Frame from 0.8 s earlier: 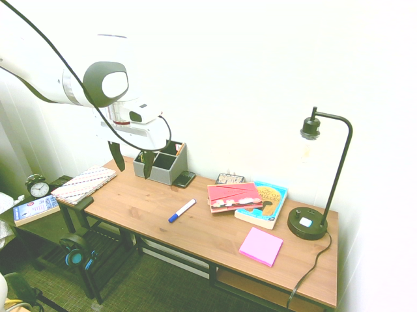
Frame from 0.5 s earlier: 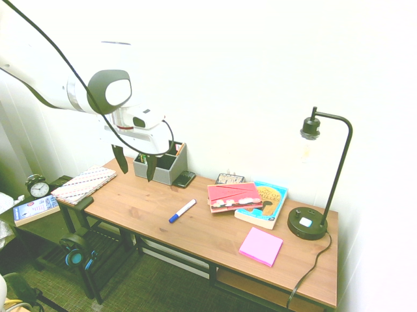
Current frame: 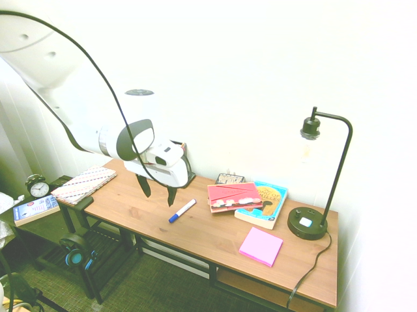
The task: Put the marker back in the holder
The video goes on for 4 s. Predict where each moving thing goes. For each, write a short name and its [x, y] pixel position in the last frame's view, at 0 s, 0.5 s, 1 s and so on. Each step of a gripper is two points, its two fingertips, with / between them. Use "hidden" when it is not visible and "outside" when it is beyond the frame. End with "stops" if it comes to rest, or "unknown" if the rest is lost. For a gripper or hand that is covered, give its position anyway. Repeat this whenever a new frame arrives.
white marker with blue cap: [182, 211] [182, 211] [182, 211] [182, 211] [180, 208] [163, 181] [148, 157] [151, 158] [153, 158]
robot gripper: [148, 197]/[169, 206] [164, 210]/[185, 218] [169, 212]/[185, 219] [173, 214]/[184, 219] [173, 212]/[177, 215] [155, 184]/[159, 187] [139, 159]/[143, 162] [143, 158]/[146, 161] [146, 156]/[149, 161]

